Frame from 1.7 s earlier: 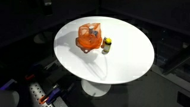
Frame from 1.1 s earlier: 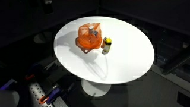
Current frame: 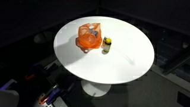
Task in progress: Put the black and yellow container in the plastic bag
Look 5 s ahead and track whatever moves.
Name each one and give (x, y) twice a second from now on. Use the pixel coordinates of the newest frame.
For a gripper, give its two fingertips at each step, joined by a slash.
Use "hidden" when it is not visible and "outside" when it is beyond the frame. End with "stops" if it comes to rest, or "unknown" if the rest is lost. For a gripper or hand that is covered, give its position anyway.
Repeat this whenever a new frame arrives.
gripper: outside (117, 16)/(102, 10) (119, 29)/(105, 22) (120, 29)/(106, 22) (120, 30)/(106, 24) (119, 35)/(107, 30) (115, 43)/(104, 38) (114, 46)/(103, 42) (115, 45)/(105, 42) (116, 46)/(105, 42) (117, 47)/(106, 43)

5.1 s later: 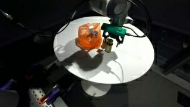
black and yellow container: (109, 46) (109, 46) (109, 46) (109, 45) (108, 40) (105, 31) (99, 27) (94, 26) (90, 26) (89, 27) (88, 27)
gripper: (116, 47)/(106, 43) (115, 46)/(105, 41) (114, 46)/(104, 41) (112, 45)/(107, 42) (111, 39)/(106, 37) (108, 29)/(103, 28) (102, 24)/(96, 23) (94, 24)/(89, 23) (92, 25)/(87, 24) (92, 25)/(87, 24) (91, 25)/(85, 24)

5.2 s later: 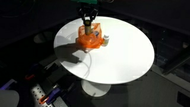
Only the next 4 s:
black and yellow container: (88, 27) (88, 30) (90, 34) (91, 37) stops
gripper: (90, 25)/(85, 24) (90, 28)/(85, 26) (92, 33)/(87, 32) (94, 36)/(89, 35) (97, 35)/(87, 32) (101, 31)/(91, 27) (95, 32)/(85, 28) (87, 28)/(77, 22) (81, 11)/(72, 5)

